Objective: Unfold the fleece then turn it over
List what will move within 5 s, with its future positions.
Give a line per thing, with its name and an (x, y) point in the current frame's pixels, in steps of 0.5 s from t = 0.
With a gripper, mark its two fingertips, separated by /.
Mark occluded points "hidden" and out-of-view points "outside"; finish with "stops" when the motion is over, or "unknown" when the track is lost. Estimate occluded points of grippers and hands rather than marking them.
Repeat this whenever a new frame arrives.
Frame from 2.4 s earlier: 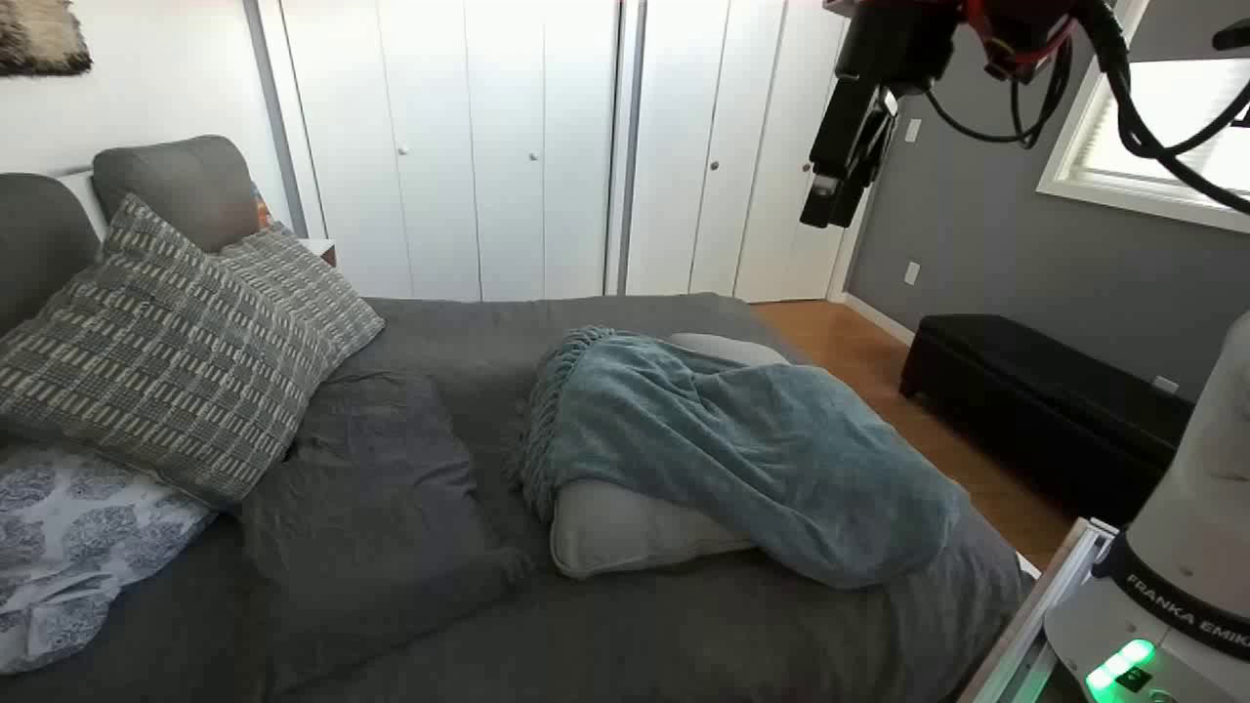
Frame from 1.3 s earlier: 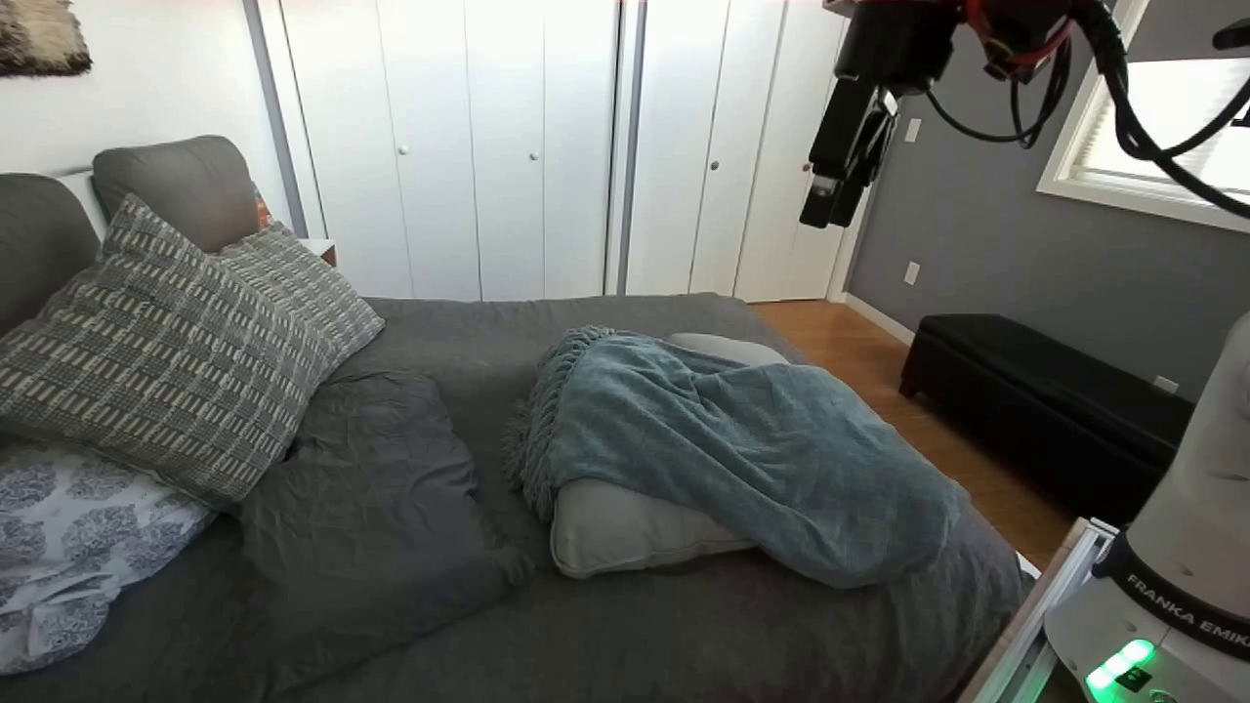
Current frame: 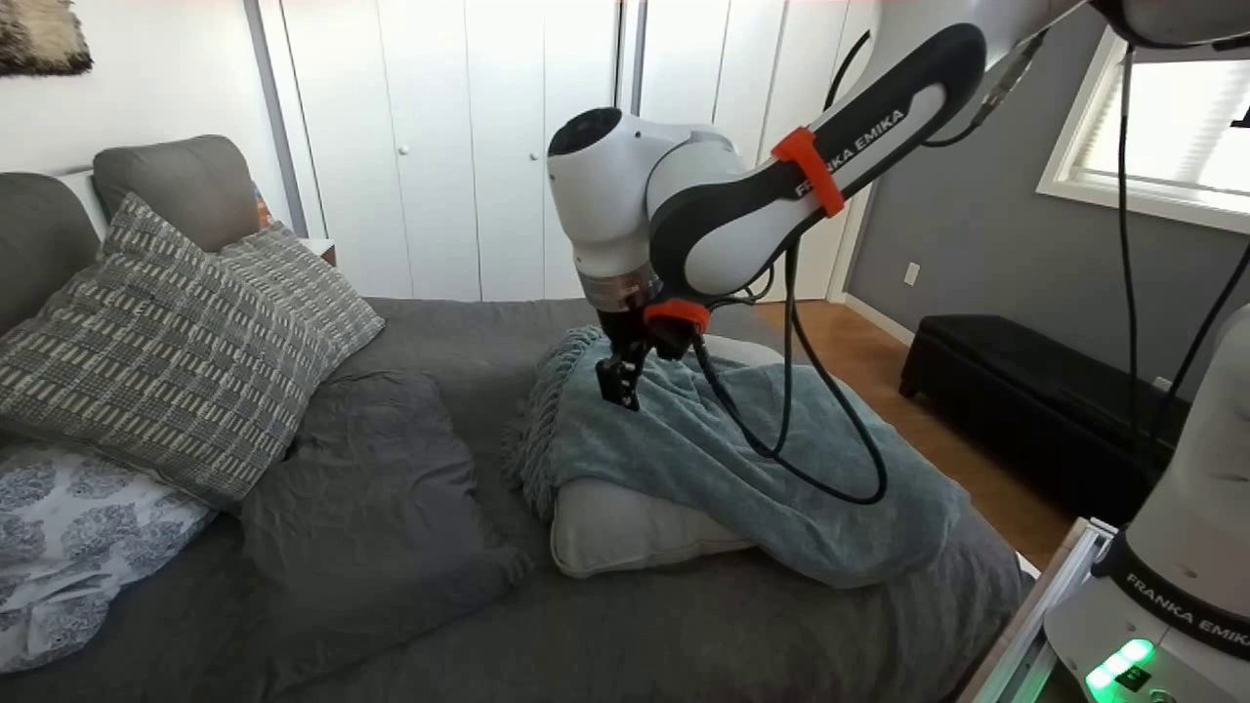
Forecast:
teal fringed fleece blanket: (746, 449) (746, 449) (746, 449) (746, 449) (746, 449) (746, 449) (746, 449) (747, 448) (749, 446) (749, 433) (749, 413)
gripper: (664, 356)/(632, 402) (646, 381)/(617, 427) (653, 385)/(625, 431) (660, 427)/(634, 473) (655, 431)/(632, 477) (634, 435)/(612, 479) (631, 447)/(614, 482) (629, 451)/(618, 475) (629, 445)/(628, 448) (649, 396)/(647, 398) (710, 301)/(707, 303)

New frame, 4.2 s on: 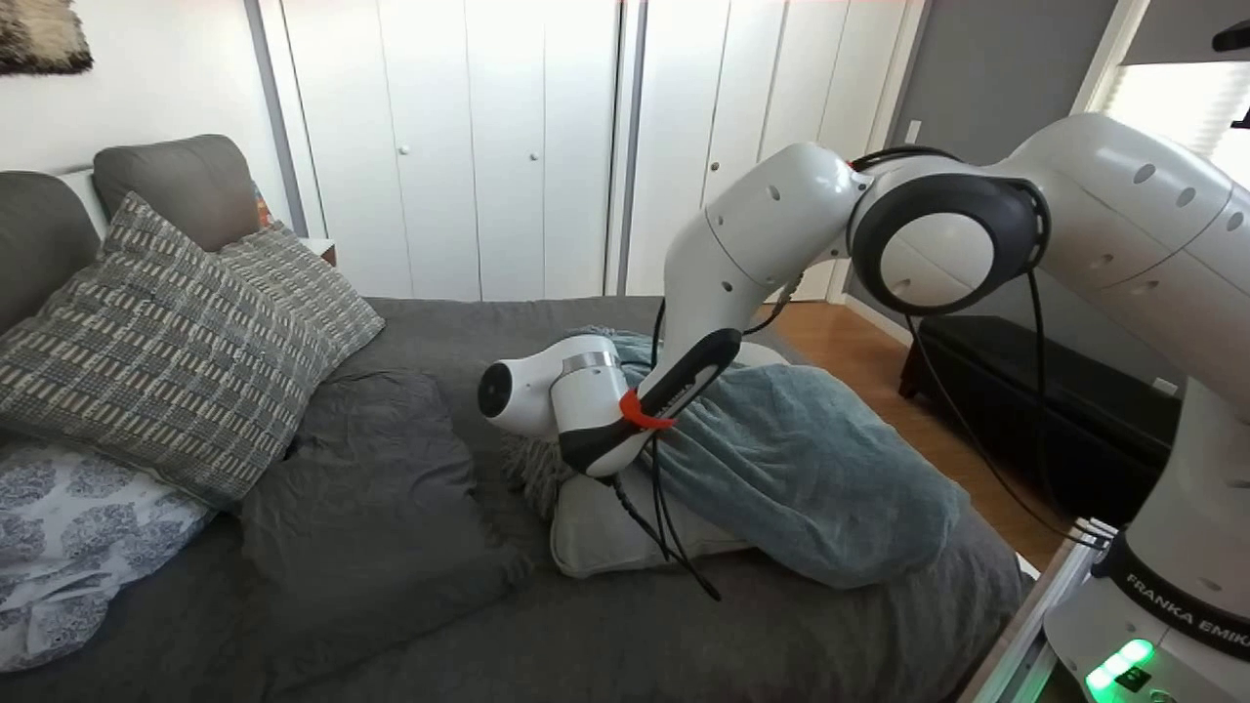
teal fringed fleece blanket: (750, 445) (749, 425) (748, 405) (748, 396) (763, 370) (776, 329) (781, 301) (774, 299) (751, 306) (728, 315) (708, 325)
gripper: (630, 436)/(629, 439) (669, 362)/(667, 364) (744, 260)/(742, 262) (768, 241)/(765, 243) (796, 164)/(793, 166) (823, 41)/(820, 43) outside outside outside (752, 35)/(750, 34) (700, 80)/(698, 79)

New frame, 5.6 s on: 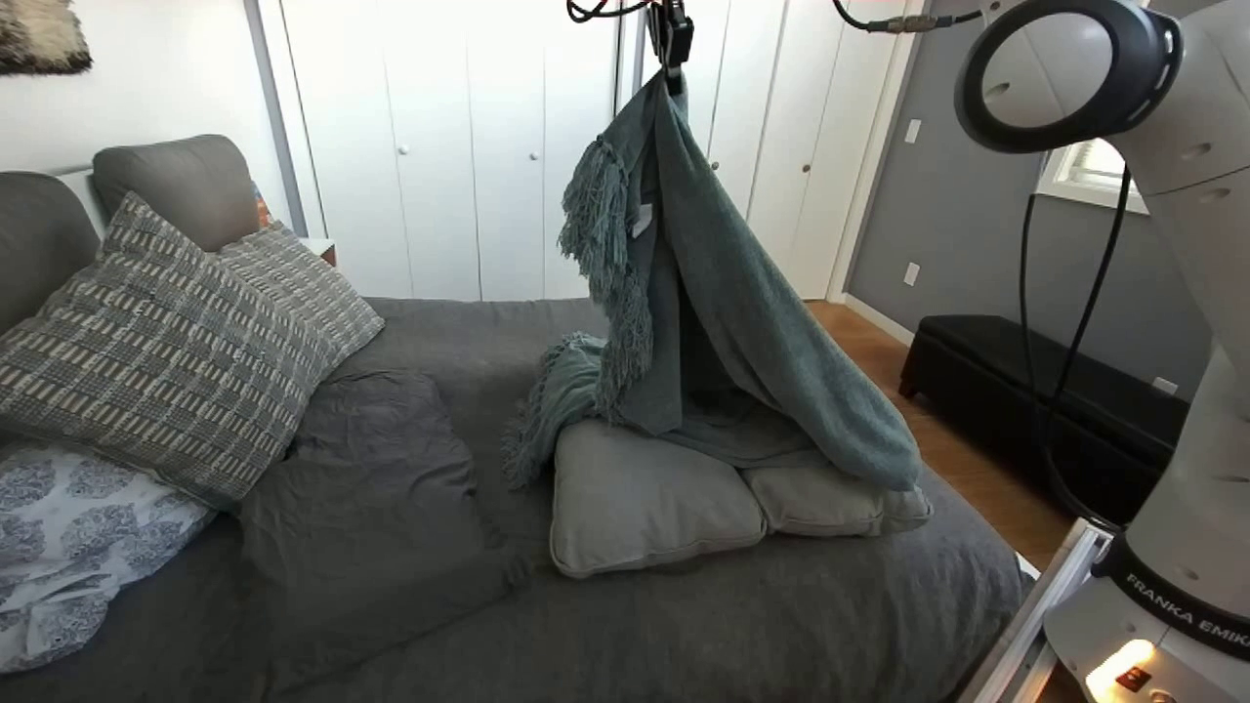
teal fringed fleece blanket: (697, 330) (697, 357) (714, 376) (726, 383) (730, 387) (732, 392) (734, 398) (733, 403) (729, 406) stops
gripper: (677, 91)/(676, 90) (677, 152)/(676, 151) (726, 195)/(726, 194) (789, 208)/(790, 208) (793, 215)/(793, 215) (788, 242)/(788, 242) (814, 280)/(814, 279) (811, 279)/(812, 279) (814, 317)/(814, 316) (843, 380)/(844, 380) (820, 350)/(824, 343)

